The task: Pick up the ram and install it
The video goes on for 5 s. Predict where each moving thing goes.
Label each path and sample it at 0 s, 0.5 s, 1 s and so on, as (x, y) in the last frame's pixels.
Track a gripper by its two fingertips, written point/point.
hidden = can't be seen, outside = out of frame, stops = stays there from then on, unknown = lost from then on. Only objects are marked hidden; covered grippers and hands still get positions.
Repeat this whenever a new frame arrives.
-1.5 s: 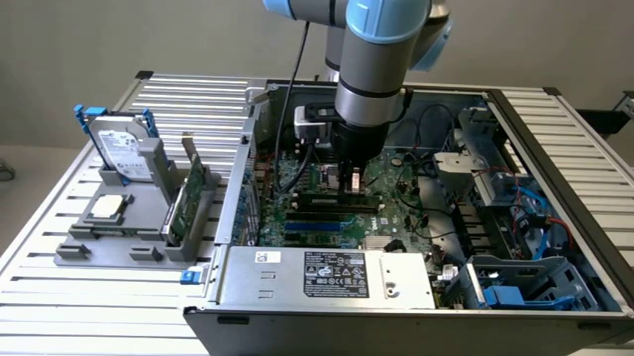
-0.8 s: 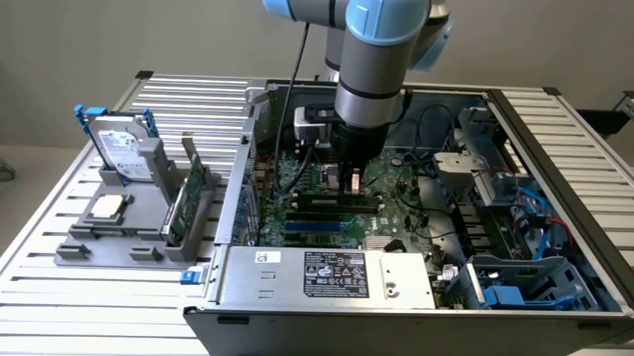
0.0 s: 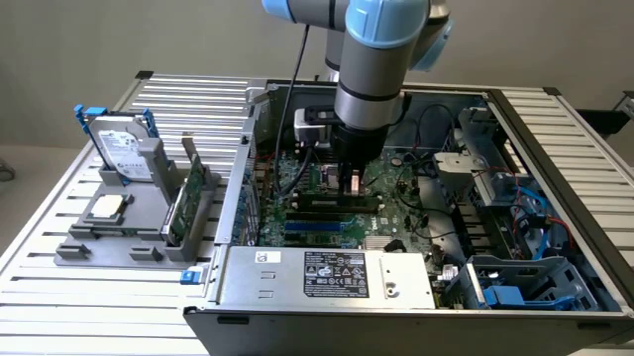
gripper: (342, 200)/(342, 202) (342, 201)/(342, 203) (341, 200)/(342, 205) (341, 193)/(342, 207) (341, 189)/(342, 202) (341, 184)/(342, 197) (341, 185)/(341, 190) stops

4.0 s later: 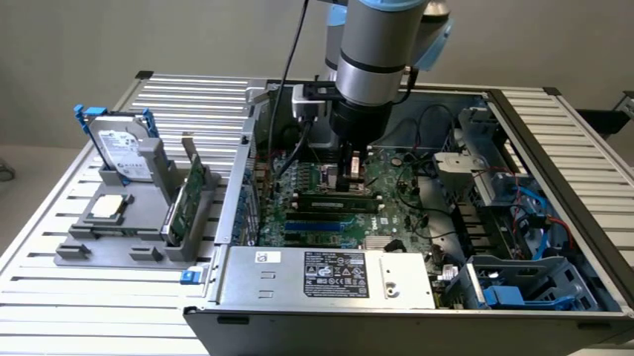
gripper: (341, 187)/(341, 187) (341, 187)/(341, 187) (341, 187)/(341, 187) (334, 189)/(334, 189) (333, 192)/(333, 192) (333, 192)/(333, 193) stops

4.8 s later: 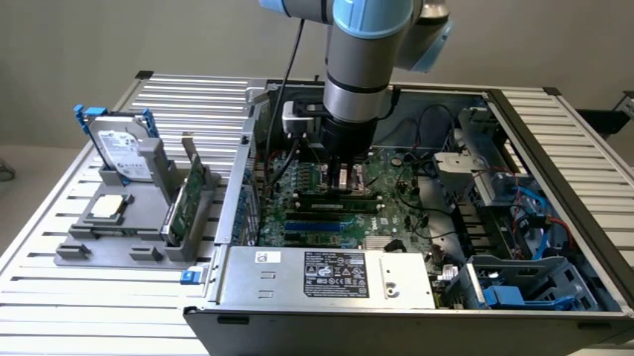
gripper: (332, 197)/(332, 197) (332, 196)/(332, 196) (334, 192)/(334, 192) (342, 186)/(342, 186) (347, 183)/(347, 183) stops

